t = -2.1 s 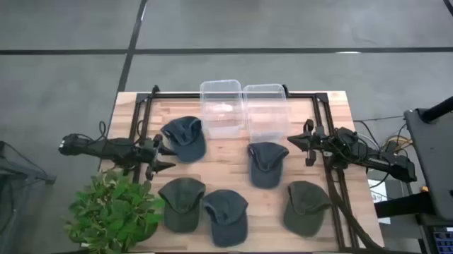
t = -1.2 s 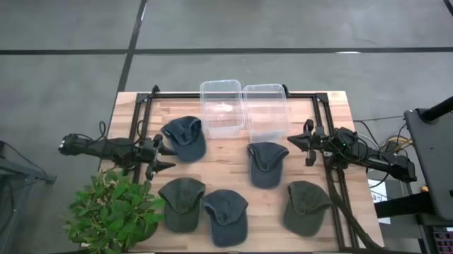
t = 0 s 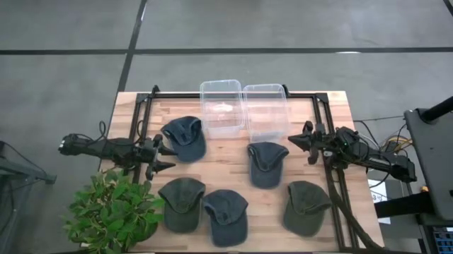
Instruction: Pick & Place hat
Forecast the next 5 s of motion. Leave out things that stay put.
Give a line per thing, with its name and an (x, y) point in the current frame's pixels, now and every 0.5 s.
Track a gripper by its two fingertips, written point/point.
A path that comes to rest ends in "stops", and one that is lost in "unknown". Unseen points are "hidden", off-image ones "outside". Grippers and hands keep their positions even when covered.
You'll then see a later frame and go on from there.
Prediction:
navy blue cap: (266, 164) (266, 164) (266, 164) (266, 164) (266, 164) (266, 164) (266, 164) (265, 166) (261, 163) (267, 157) (297, 162)
robot's right gripper: (288, 138)/(288, 138) (302, 135)/(302, 135) (299, 161)/(299, 161) (295, 172)/(295, 172) (285, 170)/(290, 168) (280, 167)/(287, 165) (274, 167)/(281, 165) (274, 168)/(276, 167) (271, 173)/(271, 173) (274, 136)/(274, 136) (297, 140)/(297, 140)

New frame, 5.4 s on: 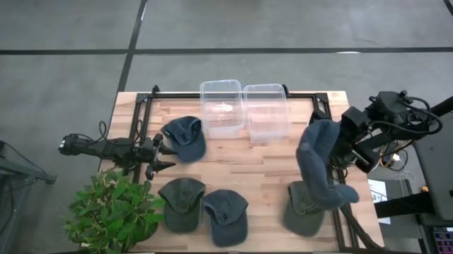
navy blue cap: (321, 167) (289, 118) (269, 91) (264, 90) (265, 96) (265, 101) (264, 105) (263, 110) (263, 116) stops
robot's left gripper: (178, 155)/(176, 165) (178, 155)/(176, 165) (178, 155)/(176, 165) (178, 155)/(176, 165) (178, 155)/(176, 165) (178, 155)/(176, 165) (178, 155)/(176, 164) (178, 155)/(176, 165) (178, 155)/(176, 165) (178, 155)/(176, 164) (177, 147)/(177, 155)
robot's right gripper: (317, 154)/(317, 154) (289, 113)/(289, 113) (281, 95)/(281, 95) (276, 94)/(277, 94) (275, 101)/(275, 101) (275, 100)/(275, 100) (273, 103)/(276, 103) (274, 106)/(278, 105) (274, 106)/(279, 105) (269, 102)/(272, 100) (283, 112)/(284, 109)

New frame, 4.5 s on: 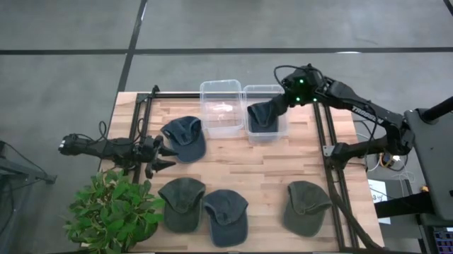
robot's left gripper: (178, 155)/(176, 164) (177, 147)/(177, 155) (176, 143)/(177, 152) (171, 135)/(178, 141) (163, 137)/(173, 139) (161, 138)/(171, 140) (162, 143)/(173, 144) (165, 146)/(175, 146) (169, 149)/(179, 147) (173, 149)/(181, 146) (176, 146)/(177, 146)
robot's right gripper: (269, 102)/(272, 100) (283, 112)/(284, 109) (291, 120)/(291, 117) (288, 122)/(289, 120) stops

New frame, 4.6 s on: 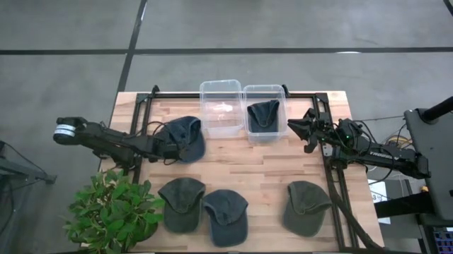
navy blue cap: (185, 139) (181, 130) (176, 122) (186, 100) (183, 103) (176, 113) (168, 123) (195, 111) (221, 99) (237, 91) (238, 89)
robot's left gripper: (173, 149)/(180, 147) (177, 145)/(177, 145) (165, 129)/(165, 129) (170, 105)/(170, 105) (195, 108)/(195, 108) (190, 116)/(190, 116) (171, 128)/(171, 128) (187, 116)/(187, 116) (213, 105)/(213, 105) (225, 101)/(225, 101) (224, 98)/(224, 98)
robot's right gripper: (288, 123)/(288, 121) (288, 123)/(288, 121) (288, 123)/(288, 121) (288, 123)/(288, 121) (288, 123)/(288, 121) (288, 123)/(288, 121) (286, 124)/(286, 122) (286, 125)/(286, 123) (290, 119)/(290, 117) (280, 115)/(281, 109) (264, 108)/(267, 99)

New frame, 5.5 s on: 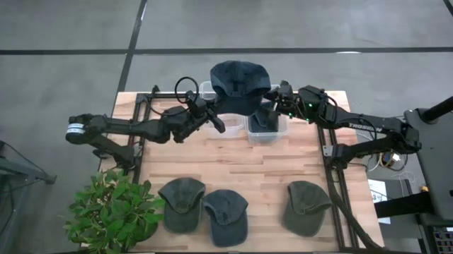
navy blue cap: (239, 87) (240, 85) (240, 82) (252, 82) (264, 90) (265, 101) (265, 106) (265, 108) (265, 111) stops
robot's left gripper: (224, 98)/(224, 98) (224, 98)/(224, 98) (220, 95)/(222, 96) (209, 92)/(212, 93) (188, 96)/(190, 97) (179, 100)/(181, 101) stops
robot's right gripper: (252, 102)/(256, 93) (243, 96)/(244, 95) (247, 92)/(247, 92) (264, 92)/(264, 92) (272, 99)/(272, 99) (273, 107)/(274, 107) (273, 108)/(275, 108) (273, 109)/(276, 108) (276, 113)/(279, 113) (278, 110)/(281, 110) (278, 105)/(280, 104)

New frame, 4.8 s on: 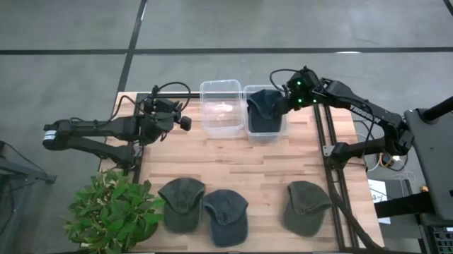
robot's left gripper: (179, 102)/(181, 103) (180, 102)/(182, 103) (180, 102)/(182, 103) (180, 102)/(182, 103) (185, 108)/(187, 110) (189, 128)/(191, 130) (190, 140)/(192, 141) (198, 164)/(199, 165) (217, 174)/(218, 176) (218, 196)/(221, 197) (216, 214)/(219, 214)
robot's right gripper: (278, 106)/(280, 105) (276, 107)/(278, 106) (272, 109)/(273, 108) (266, 105)/(267, 104) (283, 99)/(284, 98) (297, 115)/(297, 114) (301, 120)/(301, 119) stops

